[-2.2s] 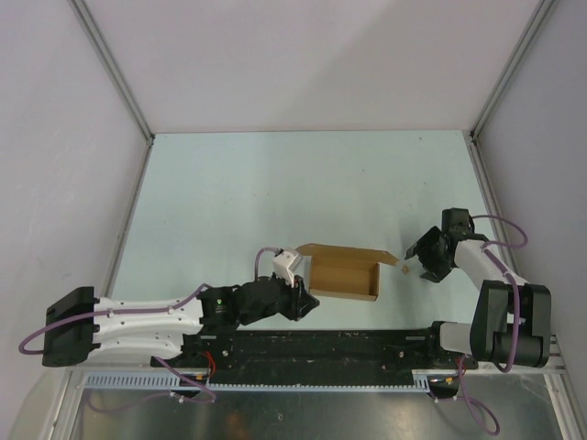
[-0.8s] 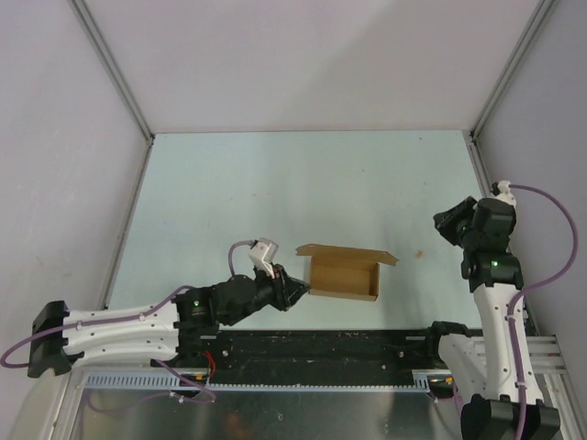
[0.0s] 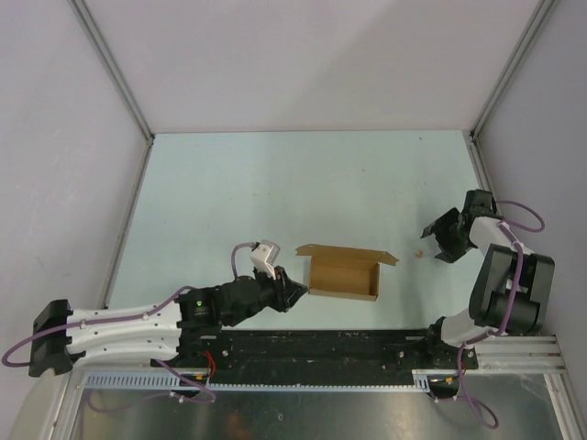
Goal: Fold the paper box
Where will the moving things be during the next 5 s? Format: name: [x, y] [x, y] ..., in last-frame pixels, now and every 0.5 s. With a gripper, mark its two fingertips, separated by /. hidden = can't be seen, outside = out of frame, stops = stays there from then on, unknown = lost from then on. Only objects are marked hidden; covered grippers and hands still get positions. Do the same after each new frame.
robot's right gripper: [424, 237]/[436, 255] [425, 238]/[436, 255] [427, 242]/[432, 247] [431, 239]/[431, 239] [431, 219]/[440, 228] [413, 237]/[431, 249] [410, 240]/[429, 250] [415, 243]/[423, 247] [418, 244]/[418, 244] [413, 222]/[432, 232] [393, 239]/[417, 243]

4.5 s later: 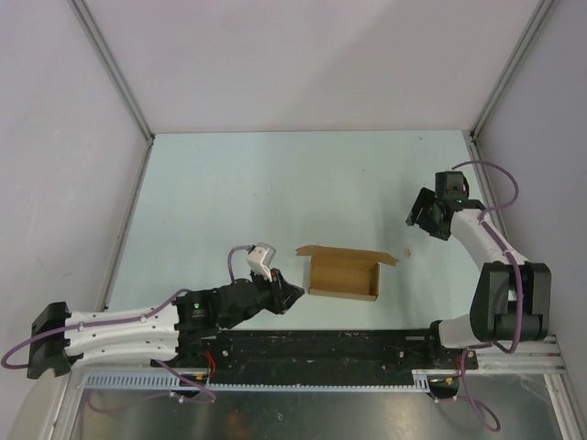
small clear bag with orange item: [408, 252] [408, 252] [408, 252] [408, 252] [411, 247] [416, 239] [421, 230] [404, 241] [369, 270] [351, 278] [335, 267]
robot's left gripper: [300, 288]/[303, 289] [300, 288]/[303, 289] [300, 288]/[303, 289] [299, 289]/[302, 290] [300, 290]/[303, 291] [300, 290]/[302, 291] [300, 290]/[302, 291] [297, 286]/[301, 287] [289, 277]/[293, 278] stops
robot's right gripper: [409, 223]/[430, 233] [394, 240]/[418, 244] [396, 240]/[420, 245] [403, 239]/[423, 246] [404, 241]/[416, 244] [405, 241]/[410, 243] [414, 235]/[414, 235] [413, 196]/[413, 196] [359, 244]/[359, 244] [344, 267]/[344, 267] [338, 255]/[348, 249]

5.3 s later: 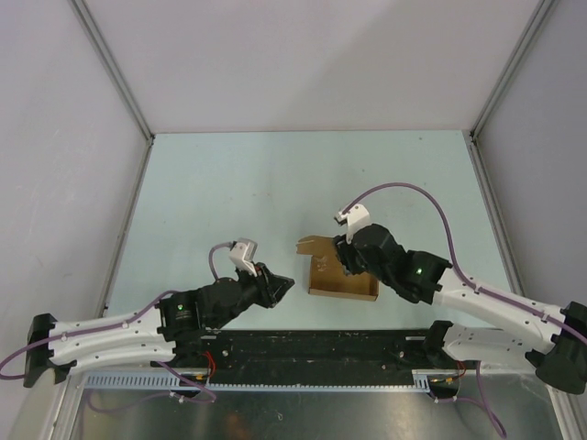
robot's left gripper: [288, 278]/[292, 279] [286, 275]/[290, 276] [267, 234]/[276, 235] [256, 217]/[272, 217] [263, 227]/[278, 227] [266, 231]/[280, 231] [275, 236]/[283, 237] [273, 232]/[282, 232] stops
robot's right gripper: [337, 254]/[350, 246] [341, 249]/[356, 239] [383, 219]/[413, 222] [416, 220]/[440, 233] [412, 238]/[436, 249] [395, 252]/[418, 257] [392, 253]/[418, 258] [393, 221]/[421, 215] [379, 244]/[405, 227] [369, 255]/[390, 235] [368, 259]/[384, 242]

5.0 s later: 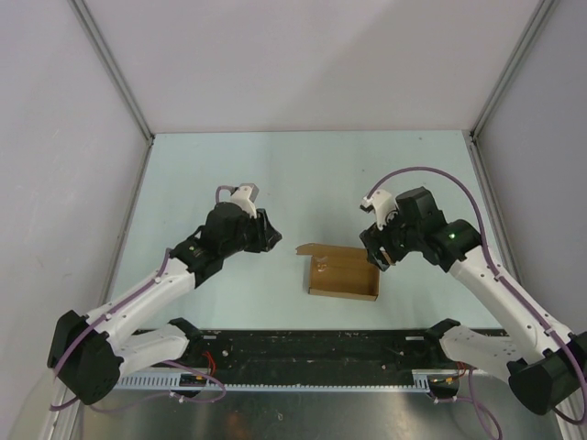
brown cardboard box: [345, 271] [341, 269] [337, 266] [332, 262] [325, 261] [318, 260] stops
small clear bag with orange item: [321, 263] [318, 262] [314, 262] [309, 260] [302, 258] [296, 257] stops
robot's left gripper: [271, 235]/[280, 235] [269, 234]/[278, 235] [266, 235]/[275, 236] [247, 234]/[255, 234] [240, 238]/[249, 239] [239, 238]/[248, 238] [238, 239]/[249, 239] [237, 238]/[248, 239] stops
robot's right gripper: [368, 259]/[384, 242] [357, 252]/[364, 236] [349, 247]/[350, 244] [329, 241]/[329, 241] [313, 235]/[313, 235] [314, 238]/[313, 224] [331, 203]/[344, 177] [336, 177]/[362, 174] [317, 200]/[341, 198] [335, 174]/[363, 173] [375, 192]/[406, 195]

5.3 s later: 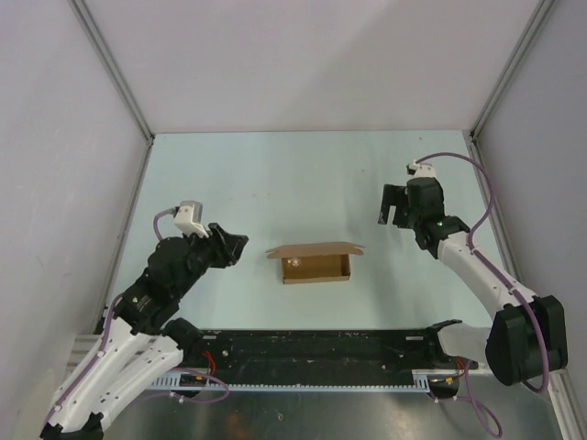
robot's left gripper: [234, 236]/[246, 236] [236, 236]/[249, 235] [244, 230]/[252, 232] [296, 276]/[306, 289] [301, 267]/[312, 275] [301, 263]/[312, 270] [303, 248]/[314, 254] [307, 237]/[318, 243] [306, 235]/[318, 241] stops
robot's right gripper: [383, 211]/[412, 214] [382, 227]/[405, 227] [378, 227]/[408, 223] [377, 219]/[407, 214] [376, 219]/[406, 213] [376, 218]/[406, 211] [368, 232]/[395, 215] [353, 252]/[370, 230] [352, 247]/[370, 231] [351, 244]/[364, 233] [353, 244]/[359, 238]

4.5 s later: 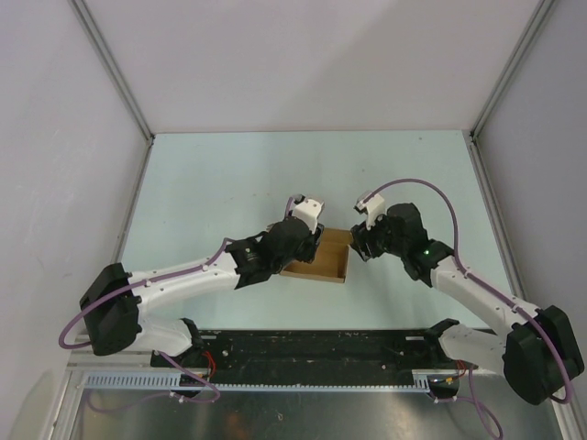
robot's left gripper: [305, 235]/[318, 241] [304, 232]/[317, 238] [260, 201]/[287, 212] [249, 211]/[272, 233] [259, 218]/[276, 242] [264, 215]/[280, 238] [269, 216]/[284, 234] [273, 224]/[285, 235] [271, 226]/[283, 236] [277, 235]/[288, 243] [281, 241]/[292, 250]
robot's right gripper: [351, 244]/[364, 233] [353, 244]/[359, 239] [352, 243]/[357, 239] [351, 243]/[356, 239] [351, 242]/[355, 238] [349, 240]/[354, 236] [349, 241]/[353, 237] [351, 243]/[356, 239] [351, 242]/[356, 240] [344, 243]/[348, 241] [339, 242]/[343, 240]

